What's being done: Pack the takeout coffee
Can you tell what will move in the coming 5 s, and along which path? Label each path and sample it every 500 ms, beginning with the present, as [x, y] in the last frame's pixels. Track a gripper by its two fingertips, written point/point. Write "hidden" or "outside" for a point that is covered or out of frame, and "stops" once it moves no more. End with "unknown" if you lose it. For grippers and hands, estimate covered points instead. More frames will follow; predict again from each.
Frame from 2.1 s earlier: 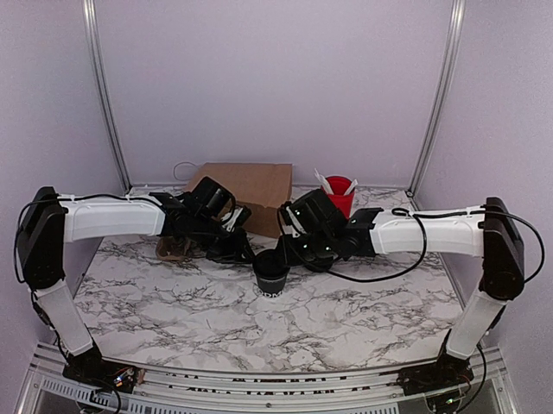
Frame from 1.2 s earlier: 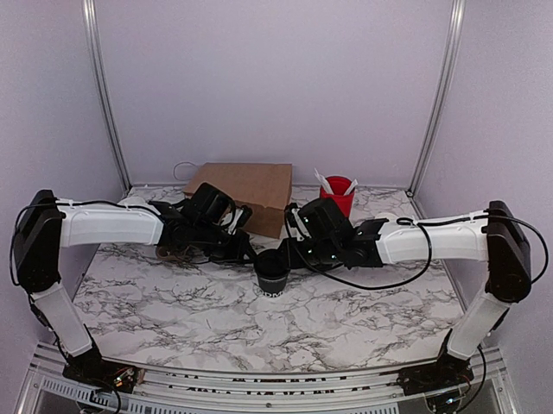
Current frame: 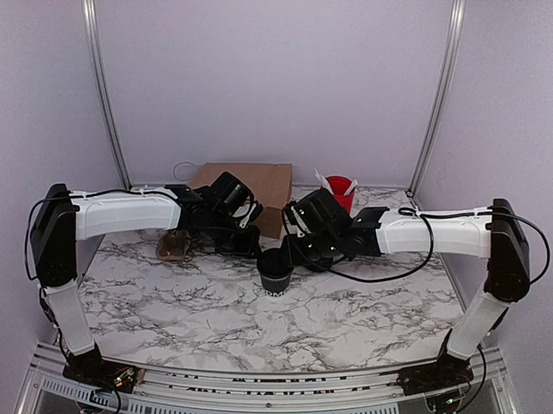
robot's left gripper: [258, 257]/[261, 257] [261, 252]/[265, 252] [252, 251]/[256, 251] [248, 267]/[252, 267] [248, 265]/[252, 265] stops
robot's right gripper: [279, 256]/[289, 255] [280, 241]/[291, 241] [305, 250]/[316, 251] [299, 259]/[309, 260] [288, 276]/[298, 276] [293, 270]/[303, 270] [293, 256]/[302, 257] [289, 258]/[297, 260] [288, 257]/[296, 258] stops

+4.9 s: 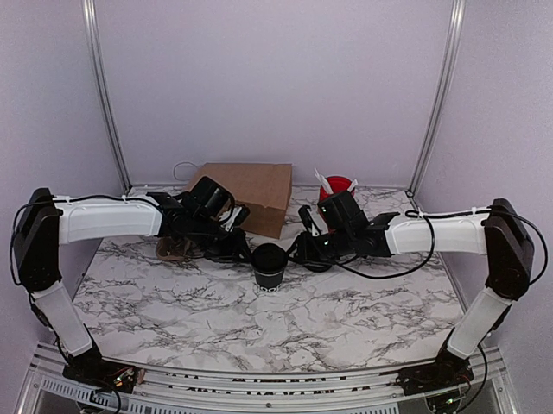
robot's left gripper: [249, 262]/[252, 262] [250, 262]/[252, 262] [249, 260]/[251, 260] [251, 256]/[253, 256] [251, 255]/[254, 255] [252, 253]/[256, 253] [251, 250]/[256, 250] [246, 266]/[251, 266] [251, 267]/[256, 267] stops
robot's right gripper: [285, 257]/[293, 258] [286, 260]/[292, 261] [284, 261]/[290, 262] [284, 261]/[291, 262] [284, 264]/[293, 265] [284, 264]/[298, 264] [279, 256]/[298, 252] [289, 238]/[303, 238] [286, 251]/[297, 252] [286, 252]/[296, 253] [291, 250]/[301, 252]

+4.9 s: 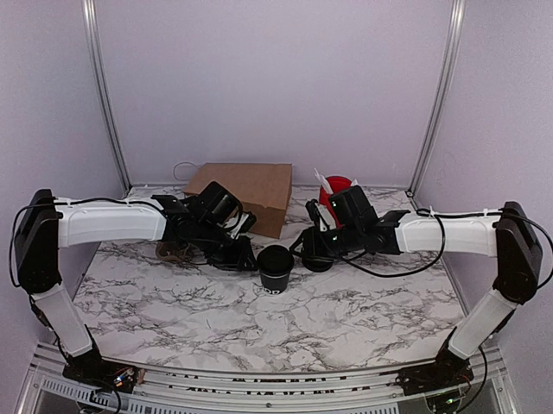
robot's left gripper: [252, 269]/[257, 269] [255, 265]/[260, 266] [252, 262]/[257, 262] [247, 257]/[252, 257] [240, 258]/[245, 258] [249, 271]/[254, 271] [250, 266]/[255, 266] [251, 253]/[256, 253] [254, 247]/[259, 246] [245, 243]/[250, 243] [249, 256]/[254, 255]
robot's right gripper: [291, 250]/[301, 252] [292, 251]/[300, 253] [287, 257]/[296, 259] [282, 259]/[295, 261] [296, 241]/[307, 245] [295, 249]/[304, 252] [288, 258]/[297, 260] [281, 265]/[291, 267] [281, 268]/[291, 270] [294, 249]/[303, 253] [300, 251]/[308, 255]

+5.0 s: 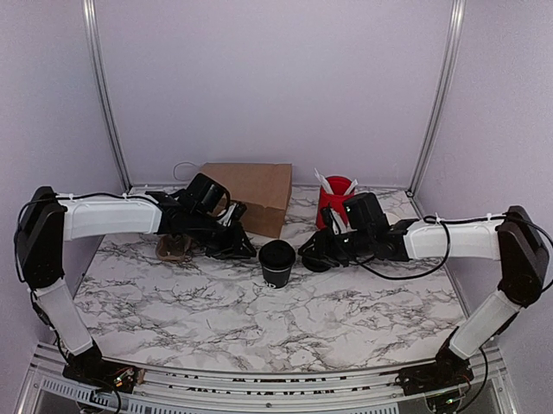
black lidded coffee cup: [276, 263] [276, 263] [277, 261] [277, 261] [276, 259] [277, 255] stops
robot's left gripper: [250, 256]/[255, 255] [256, 260]/[261, 259] [258, 260]/[262, 259] [257, 260]/[261, 259] [258, 258]/[260, 258] [258, 257]/[261, 257] [252, 258]/[255, 257] [248, 232]/[251, 231] [235, 213]/[238, 212] stops
robot's right gripper: [300, 251]/[308, 255] [295, 252]/[303, 256] [293, 253]/[301, 256] [292, 253]/[299, 255] [292, 252]/[298, 255] [292, 251]/[299, 253] [289, 237]/[296, 239] [281, 221]/[282, 221] [270, 226]/[270, 226] [274, 237]/[274, 237] [275, 237]/[275, 237]

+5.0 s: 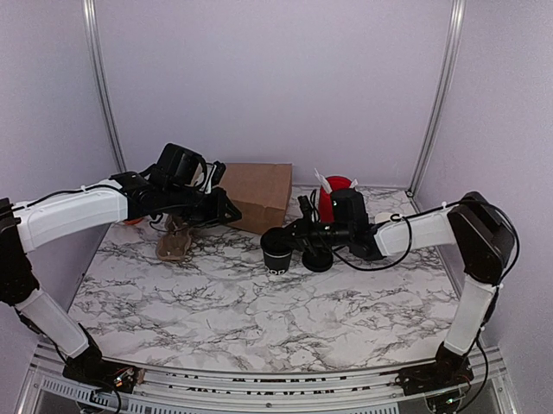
robot's left gripper: [237, 217]/[240, 216] [238, 219]/[241, 218] [245, 221]/[248, 220] [274, 217]/[274, 217] [276, 236]/[276, 236] [276, 219]/[276, 219] [276, 235]/[276, 235] [276, 235]/[276, 235] [275, 235]/[276, 235] [276, 235]/[276, 235] [279, 223]/[279, 223]
robot's right gripper: [275, 235]/[275, 235] [282, 239]/[282, 239] [284, 236]/[284, 236] [290, 202]/[290, 202] [293, 217]/[293, 217] [293, 218]/[293, 218] [293, 218]/[293, 218] [286, 237]/[286, 237] [289, 219]/[289, 219] [285, 236]/[285, 236] [286, 236]/[286, 236]

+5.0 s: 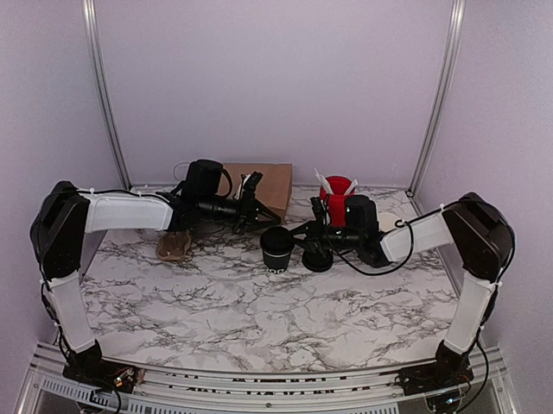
robot's left gripper: [279, 222]/[279, 222] [276, 239]/[276, 239] [274, 226]/[274, 226] [272, 236]/[272, 236] [273, 236]/[273, 236] [274, 236]/[274, 236] [273, 235]/[273, 235] [270, 234]/[271, 234] [214, 183]/[239, 175] [176, 196]/[208, 193] [174, 199]/[205, 197]
robot's right gripper: [286, 236]/[286, 236] [286, 236]/[286, 236] [286, 236]/[286, 236] [284, 234]/[284, 234] [283, 223]/[283, 223] [285, 228]/[285, 229] [284, 231]/[284, 231] [285, 222]/[285, 222] [258, 206]/[284, 207] [257, 235]/[290, 228] [259, 239]/[286, 232]

